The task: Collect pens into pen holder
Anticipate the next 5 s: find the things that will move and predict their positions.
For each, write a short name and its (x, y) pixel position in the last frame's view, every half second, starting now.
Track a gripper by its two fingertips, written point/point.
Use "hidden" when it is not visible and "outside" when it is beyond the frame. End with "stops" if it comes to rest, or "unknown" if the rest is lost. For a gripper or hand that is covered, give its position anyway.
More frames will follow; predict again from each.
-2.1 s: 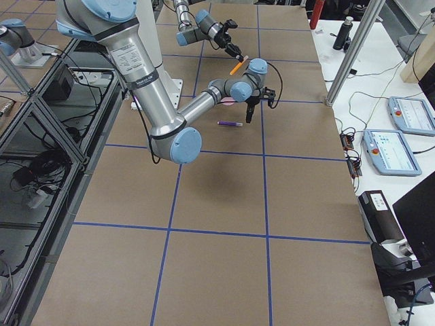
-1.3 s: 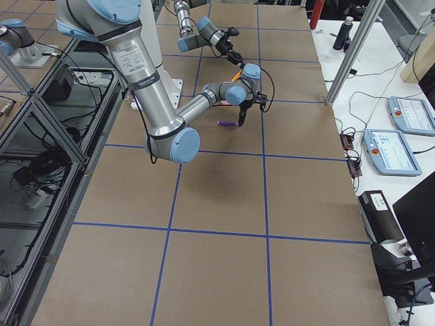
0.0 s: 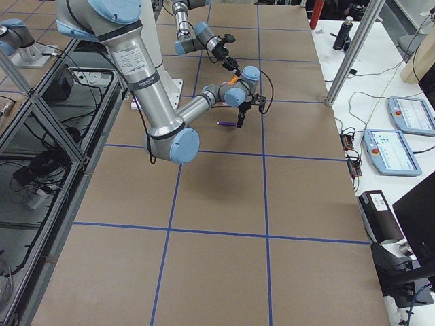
purple pen: (230, 124) (230, 124) (230, 124) (230, 124) (230, 124) (230, 124) (230, 124) (230, 124) (233, 119) (238, 112) (243, 102)
robot's left gripper: (240, 77)/(239, 77) (240, 77)/(237, 78) (240, 73)/(234, 76) (241, 71)/(234, 72) (241, 63)/(233, 65) (243, 59)/(236, 62) (243, 59)/(236, 61) (243, 59)/(236, 61) (243, 59)/(236, 62) (248, 55)/(241, 58) (261, 36)/(256, 40)
robot's right gripper: (241, 116)/(239, 127) (241, 117)/(239, 128) (239, 118)/(237, 129) (239, 121)/(237, 129) (239, 122)/(237, 129) (239, 121)/(238, 128) (239, 121)/(238, 128) (239, 122)/(238, 128) (239, 124)/(239, 126) (245, 115)/(245, 118) (252, 102)/(252, 104)

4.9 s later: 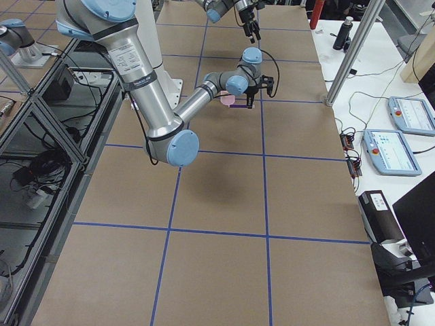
purple pen: (241, 106) (250, 87) (253, 74) (245, 73) (236, 71) (234, 74) (233, 77) (232, 81) (231, 84) (231, 88) hidden
robot's left gripper: (259, 41)/(254, 44) (263, 26)/(258, 31) (264, 20)/(258, 26) (264, 18)/(259, 25) (263, 18)/(259, 25) (263, 19)/(258, 25) (263, 19)/(258, 26) (263, 20)/(258, 26) (263, 20)/(258, 27) (264, 18)/(259, 25) (264, 10)/(260, 17)
robot's right gripper: (251, 105)/(250, 107) (260, 83)/(260, 86) (263, 65)/(263, 68) (251, 59)/(252, 61) (240, 63)/(242, 65) (238, 67)/(239, 69) (237, 70)/(239, 72) (237, 74)/(238, 76) (234, 70)/(238, 76) (235, 62)/(243, 73) (254, 73)/(262, 86)

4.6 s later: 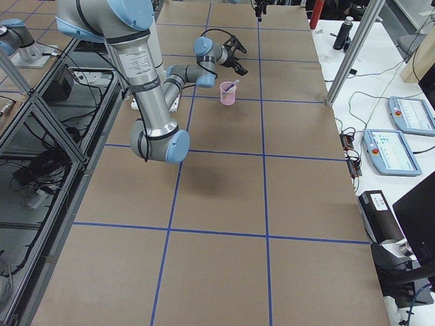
robot's left gripper: (264, 17)/(259, 24) (264, 10)/(260, 16) (260, 6)/(256, 12) outside/(252, 5) outside/(247, 6) outside/(246, 3) outside/(247, 3) stops
robot's right gripper: (238, 62)/(247, 73) (258, 81)/(265, 93) (264, 122)/(271, 137) (271, 152)/(276, 168) (264, 172)/(267, 192) (257, 202)/(257, 225) (256, 208)/(253, 232) (251, 197)/(248, 220) (251, 195)/(248, 219) (251, 196)/(247, 220) (249, 202)/(245, 225)

